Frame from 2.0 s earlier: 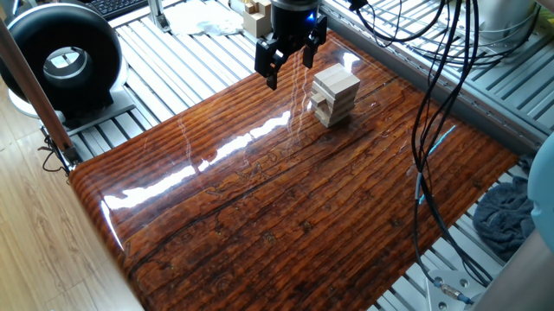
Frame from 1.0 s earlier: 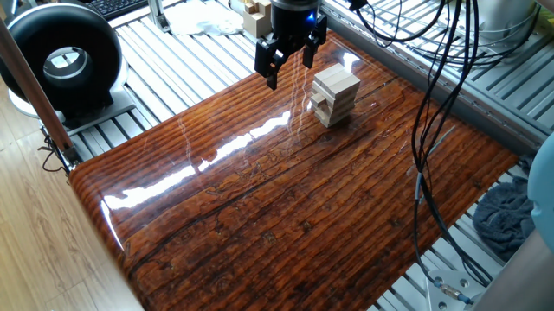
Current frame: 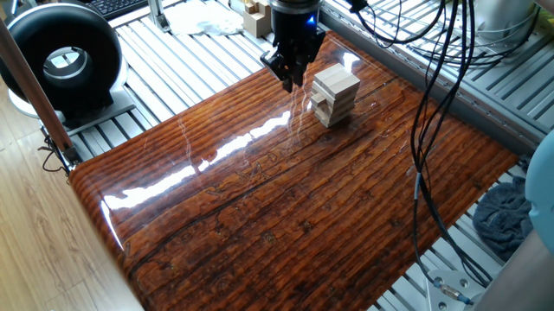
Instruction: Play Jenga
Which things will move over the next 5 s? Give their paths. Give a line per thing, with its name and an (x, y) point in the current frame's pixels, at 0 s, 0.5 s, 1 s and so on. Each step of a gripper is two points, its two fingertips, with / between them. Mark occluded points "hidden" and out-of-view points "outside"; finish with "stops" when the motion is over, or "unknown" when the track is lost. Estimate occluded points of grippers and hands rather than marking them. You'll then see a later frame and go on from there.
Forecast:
gripper: (290, 87)/(294, 85) (296, 86)/(296, 85) (294, 85)/(294, 84) (291, 89)/(291, 89) (293, 88)/(293, 88) (290, 85)/(288, 83) (303, 92)/(297, 86) (323, 97)/(307, 85) (328, 100)/(311, 88) stops

